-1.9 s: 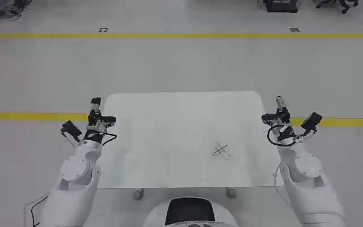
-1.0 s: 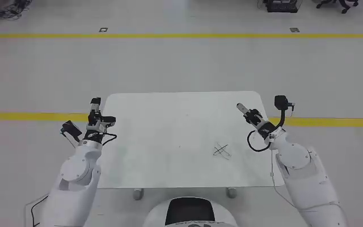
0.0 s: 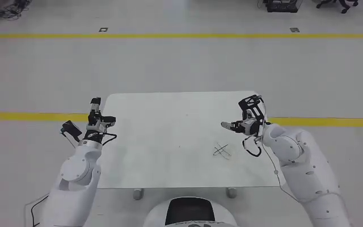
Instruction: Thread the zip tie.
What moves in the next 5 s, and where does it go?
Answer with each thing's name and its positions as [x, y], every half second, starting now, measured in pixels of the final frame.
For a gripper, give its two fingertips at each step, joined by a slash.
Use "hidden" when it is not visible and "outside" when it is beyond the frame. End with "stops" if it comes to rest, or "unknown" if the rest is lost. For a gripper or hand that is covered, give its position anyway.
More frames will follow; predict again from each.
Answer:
robot's right gripper: [220, 125]/[244, 114] [221, 129]/[244, 113] [217, 145]/[237, 125] [219, 151]/[238, 130] [218, 155]/[236, 133] [217, 155]/[233, 135] [215, 156]/[233, 136] [215, 157]/[232, 137] [217, 152]/[226, 141] [217, 150]/[223, 144] [218, 150]/[220, 149]

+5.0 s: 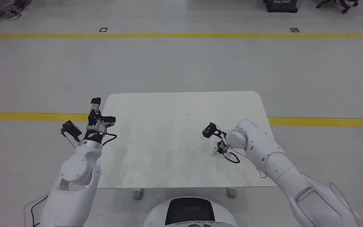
curved black zip tie: [221, 150] [221, 150] [221, 150] [221, 150] [221, 150] [221, 150] [221, 150] [221, 152] [221, 153] [219, 160] [218, 161]

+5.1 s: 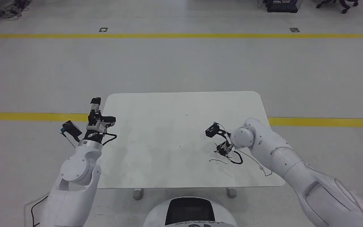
black zip tie: [223, 154] [221, 154] [221, 153] [223, 153] [226, 154] [224, 152] [221, 148] [222, 143] [223, 140] [223, 136] [223, 133]
robot's left gripper: [110, 118]/[97, 99] [110, 118]/[97, 99] [110, 118]/[97, 99] [110, 118]/[97, 99] [110, 118]/[97, 99] [110, 118]/[97, 99] [110, 118]/[97, 99] [110, 118]/[97, 99] [110, 118]/[97, 99] [121, 117]/[125, 105] [133, 116]/[154, 118]
robot's right gripper: [218, 153]/[218, 153] [216, 151]/[216, 151] [217, 150]/[217, 149] [218, 149]/[218, 149] [222, 151]/[222, 151] [220, 149]/[220, 149] [216, 144]/[216, 144] [220, 142]/[220, 142] [220, 136]/[220, 136] [221, 132]/[221, 132] [222, 129]/[222, 129]

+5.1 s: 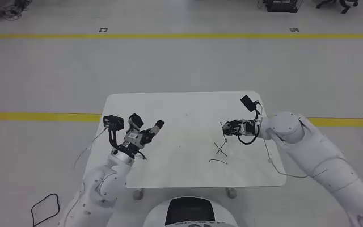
black zip tie: [223, 132] [222, 132] [222, 129] [219, 127] [214, 126] [210, 126] stops
robot's left gripper: [137, 117]/[163, 123] [152, 119]/[181, 135] [169, 123]/[197, 146] [191, 122]/[208, 152] [194, 124]/[207, 153] [195, 118]/[209, 146] [196, 118]/[209, 146] [196, 118]/[209, 144] [202, 124]/[207, 134] [202, 124]/[205, 131] [202, 124]/[205, 131]
robot's right gripper: [222, 127]/[222, 127] [221, 127]/[221, 127] [221, 125]/[221, 125] [219, 122]/[220, 122] [216, 122]/[216, 122] [210, 121]/[211, 121] [208, 120]/[208, 120] stops

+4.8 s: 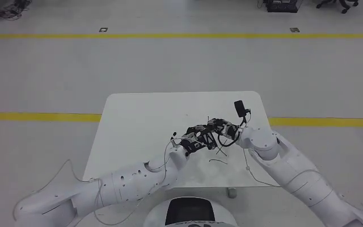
black zip tie: [208, 126] [206, 126] [198, 124] [194, 126] [198, 132] [202, 135] [205, 135] [207, 134] [207, 135] [207, 137] [207, 139]
robot's left gripper: [202, 124]/[205, 130] [203, 128]/[204, 128] [199, 125]/[199, 125] [192, 122]/[193, 122] [196, 135]/[196, 135] [198, 135]/[198, 135] [199, 135]/[199, 135] [201, 135]/[201, 135] [200, 134]/[200, 134] [200, 139]/[200, 139] [201, 141]/[201, 141]
robot's right gripper: [208, 121]/[208, 121] [206, 122]/[207, 122] [207, 117]/[212, 125] [208, 114]/[221, 128] [219, 123]/[223, 129] [220, 126]/[223, 132] [230, 130]/[226, 138] [227, 130]/[222, 140] [226, 129]/[217, 141] [227, 127]/[218, 140] [218, 132]/[214, 140]

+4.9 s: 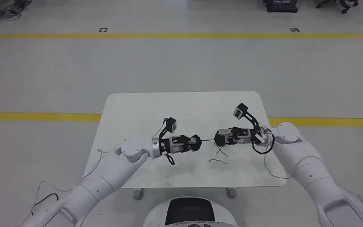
robot's left gripper: [201, 141]/[201, 141] [199, 138]/[199, 138] [200, 139]/[200, 139] [201, 141]/[201, 140] [201, 141]/[201, 138] [196, 147]/[199, 130] [199, 146]/[203, 130] [201, 148]/[205, 132] [203, 147]/[206, 134] [206, 146]/[208, 139] [207, 146]/[208, 141]
robot's right gripper: [219, 130]/[215, 140] [216, 134]/[214, 140] [215, 137]/[215, 139] [215, 138]/[215, 138] [215, 137]/[215, 137] [214, 137]/[214, 137] [212, 139]/[212, 140] [211, 139]/[211, 140] [210, 140]/[210, 140] stops

